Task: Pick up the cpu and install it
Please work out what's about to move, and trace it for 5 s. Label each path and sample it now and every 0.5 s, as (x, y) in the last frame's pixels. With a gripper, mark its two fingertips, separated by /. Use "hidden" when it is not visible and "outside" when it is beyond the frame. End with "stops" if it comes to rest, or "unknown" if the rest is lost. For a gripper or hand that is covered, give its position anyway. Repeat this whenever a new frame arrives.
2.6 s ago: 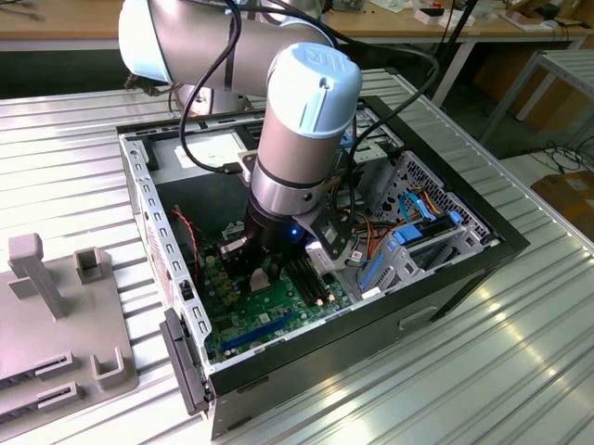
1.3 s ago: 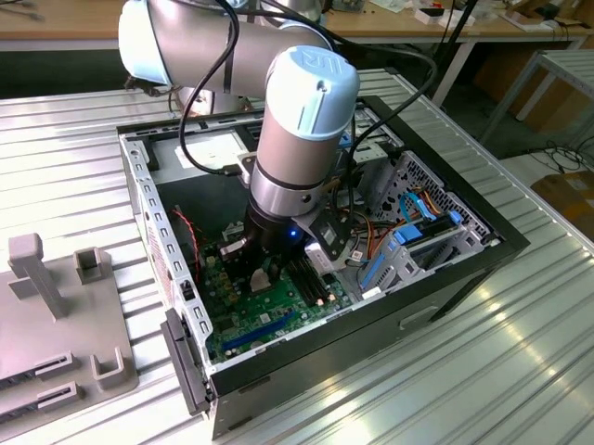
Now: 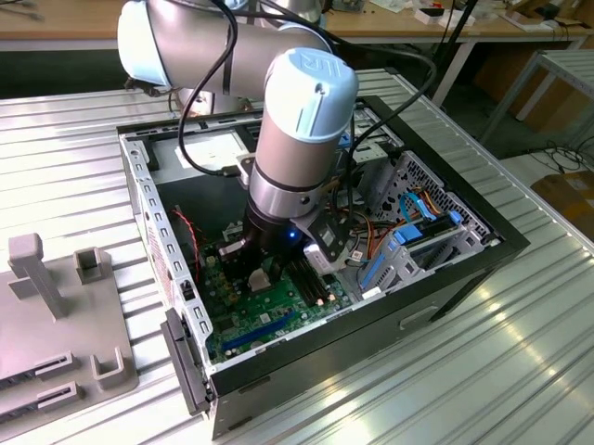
gripper: (272, 278)/(244, 287) (272, 277)/(243, 287) (273, 275)/(243, 285) (274, 270)/(244, 280) (275, 267)/(244, 277) (275, 267)/(244, 277) (268, 270)/(251, 275) (261, 272)/(259, 273) stops

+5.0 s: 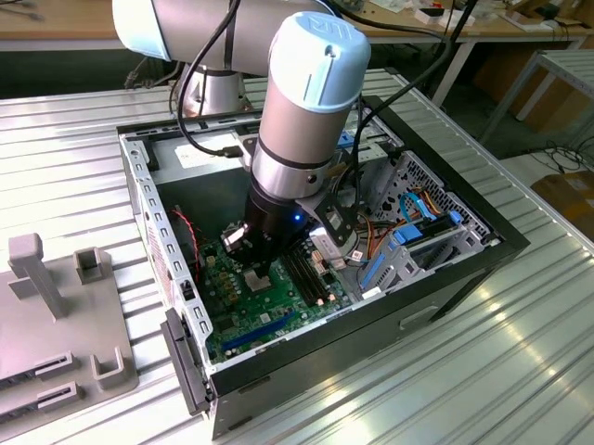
gripper: (260, 272)/(260, 272) (262, 270)/(262, 270) (262, 269)/(262, 269) (263, 264)/(263, 264) (263, 261)/(263, 261) (264, 260)/(264, 260) (266, 259)/(266, 259) (271, 257)/(270, 258) (274, 256)/(274, 257) (274, 256)/(274, 256) (269, 246)/(269, 246)

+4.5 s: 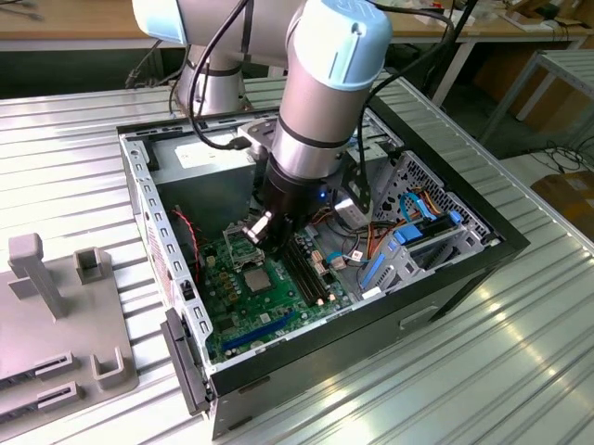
gripper: (274, 256)/(274, 256) (269, 246)/(269, 246) (268, 246)/(268, 246) (268, 246)/(267, 246) (267, 245)/(267, 246) (266, 246)/(266, 246) (267, 246)/(267, 247) (271, 242)/(271, 242) (272, 236)/(272, 236) (271, 231)/(270, 232) (270, 230)/(270, 231)

